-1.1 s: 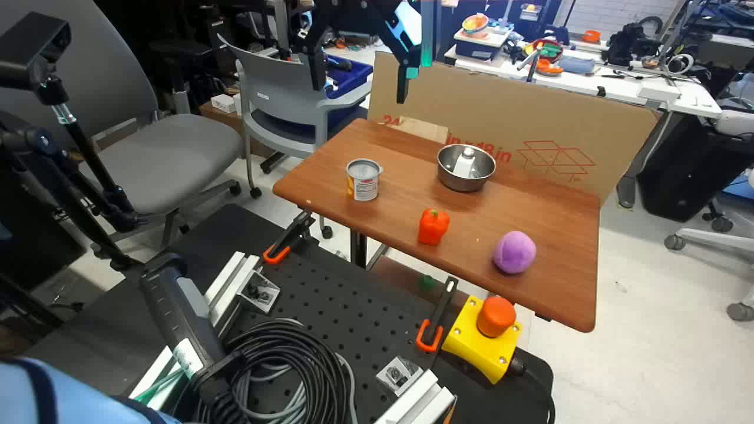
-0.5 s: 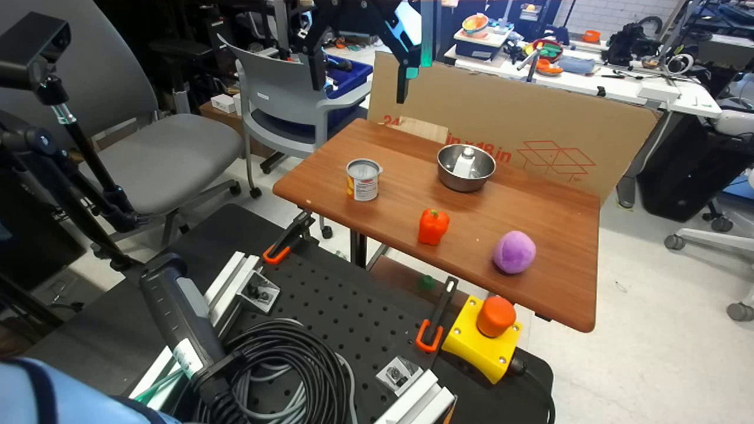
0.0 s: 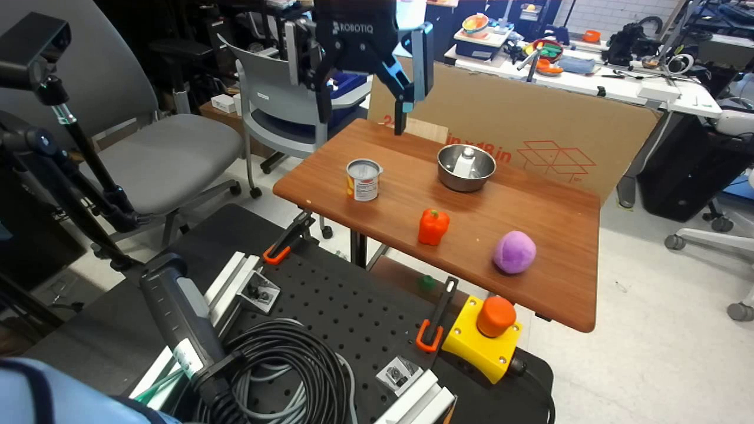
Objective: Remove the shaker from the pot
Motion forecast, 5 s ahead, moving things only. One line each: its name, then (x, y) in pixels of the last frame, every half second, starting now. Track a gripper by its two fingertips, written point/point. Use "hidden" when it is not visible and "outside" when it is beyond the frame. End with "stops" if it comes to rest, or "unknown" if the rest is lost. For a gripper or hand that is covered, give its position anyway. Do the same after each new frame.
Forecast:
white shaker: (464, 166) (464, 166) (464, 166) (464, 166) (464, 166) (464, 166) (467, 157) (509, 118) (571, 144) (589, 193) (576, 235)
gripper: (398, 129)/(330, 119) (443, 164)/(388, 159) (482, 151)/(437, 145) (484, 155)/(445, 144) (489, 162)/(453, 149) (484, 171)/(456, 161) (472, 164)/(459, 160) (511, 111)/(496, 107) (588, 140)/(569, 135) (623, 219)/(602, 210) (588, 247)/(571, 238)

